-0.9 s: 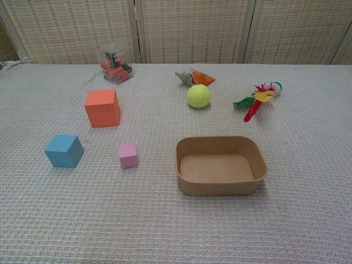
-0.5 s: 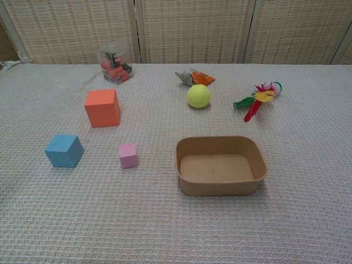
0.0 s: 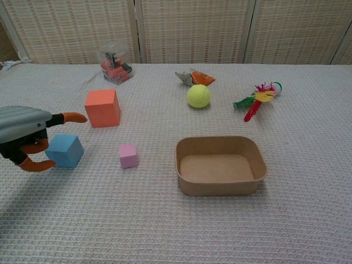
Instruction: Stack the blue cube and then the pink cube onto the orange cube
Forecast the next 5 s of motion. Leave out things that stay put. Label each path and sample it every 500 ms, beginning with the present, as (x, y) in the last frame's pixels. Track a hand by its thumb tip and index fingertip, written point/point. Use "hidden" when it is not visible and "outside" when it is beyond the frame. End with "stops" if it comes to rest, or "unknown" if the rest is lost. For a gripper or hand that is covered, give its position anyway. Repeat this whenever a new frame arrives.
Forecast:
blue cube: (65, 151) (65, 151) (62, 151) (66, 129) (81, 91) (94, 87) (100, 85) (99, 88) stops
robot hand with orange fingertips: (54, 163)/(86, 120) (67, 160)/(89, 135) (58, 157)/(74, 137) (62, 135)/(76, 114) (79, 95)/(90, 76) (93, 91)/(103, 73) (102, 89)/(110, 72) (100, 91)/(108, 76) (104, 91)/(117, 68) (83, 123)/(103, 92) (82, 162)/(107, 119)

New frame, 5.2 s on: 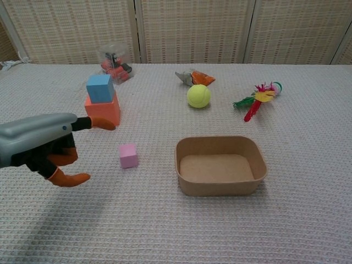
pink cube: (128, 156) (128, 156) (128, 156) (121, 146) (110, 113) (101, 71) (103, 65) (100, 69) (97, 72) stops
robot hand with orange fingertips: (90, 177)/(115, 128) (125, 172)/(140, 136) (125, 166)/(134, 144) (118, 154)/(126, 135) (106, 121)/(114, 101) (98, 78)/(104, 59) (99, 72)/(106, 55) (97, 75)/(104, 58) (94, 78)/(103, 59) (85, 85)/(102, 54) (46, 115)/(70, 68)

